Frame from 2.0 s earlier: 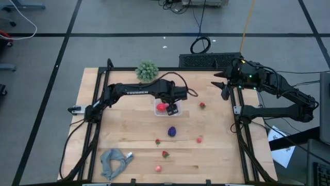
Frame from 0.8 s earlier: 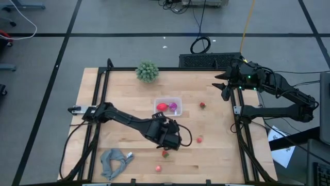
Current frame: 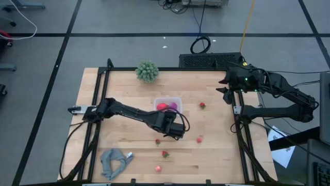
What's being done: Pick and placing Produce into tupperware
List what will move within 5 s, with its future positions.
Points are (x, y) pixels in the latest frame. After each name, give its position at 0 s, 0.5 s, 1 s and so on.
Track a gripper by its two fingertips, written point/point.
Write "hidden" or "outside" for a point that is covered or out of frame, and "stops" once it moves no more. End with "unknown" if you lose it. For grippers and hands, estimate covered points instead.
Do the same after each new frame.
robot's left gripper: (163, 122)/(173, 129) (169, 126)/(180, 130) (168, 125)/(178, 129) (166, 124)/(176, 128) (168, 127)/(178, 132) (166, 129)/(176, 134) (166, 131)/(176, 135) (166, 131)/(175, 135) (167, 131)/(174, 134) stops

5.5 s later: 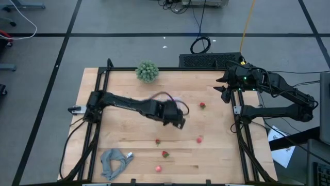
robot's left gripper: (171, 116)/(178, 120) (168, 99)/(175, 103) (163, 100)/(170, 105) (166, 104)/(172, 108) (166, 106)/(172, 111) (166, 107)/(172, 112) (166, 106)/(173, 112) (165, 106)/(174, 114) (161, 102)/(171, 111) (155, 130)/(163, 142) (163, 134)/(168, 148)

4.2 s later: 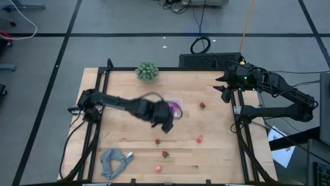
robot's left gripper: (158, 112)/(168, 122) (161, 133)/(167, 147) (161, 135)/(167, 148) (150, 132)/(159, 142) (151, 137)/(163, 143) (152, 136)/(163, 142) (152, 135)/(163, 141) (154, 136)/(161, 140) (155, 139)/(160, 142) stops

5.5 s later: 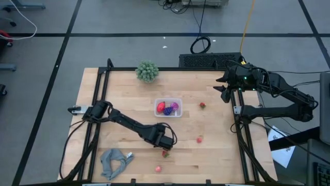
robot's left gripper: (156, 139)/(160, 141) (159, 130)/(163, 132) (162, 110)/(165, 112) (161, 111)/(165, 113) (161, 113)/(164, 115) (161, 113)/(164, 115) (160, 111)/(165, 114) (160, 109)/(165, 112) (160, 107)/(165, 110) (159, 100)/(165, 103) (160, 116)/(166, 120)

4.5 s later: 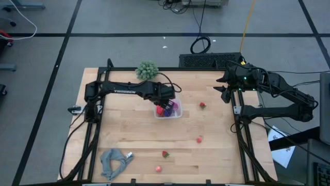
robot's left gripper: (159, 100)/(165, 103) (160, 116)/(166, 120) (157, 144)/(162, 149) (161, 155)/(165, 160) (163, 151)/(167, 157) (163, 149)/(167, 154) (162, 150)/(161, 157) (165, 148)/(163, 155) (164, 149)/(162, 156) (166, 151)/(164, 158) (167, 152)/(166, 157)
robot's right gripper: (214, 87)/(216, 81) (215, 88)/(217, 82) (215, 94)/(216, 88) (216, 97)/(217, 91) (216, 97)/(217, 91) (216, 97)/(217, 91) (216, 97)/(217, 91) (216, 97)/(217, 91) (215, 96)/(217, 90) stops

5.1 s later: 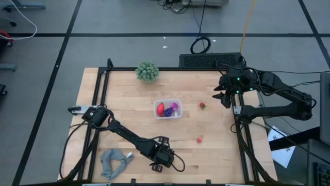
robot's left gripper: (167, 152)/(166, 157) (165, 148)/(164, 153) (158, 134)/(159, 139) (160, 113)/(161, 118) (166, 103)/(167, 108) (165, 105)/(167, 110) (168, 105)/(170, 109) (168, 106)/(170, 111) (167, 107)/(168, 111) (166, 104)/(169, 111) (163, 102)/(167, 109)

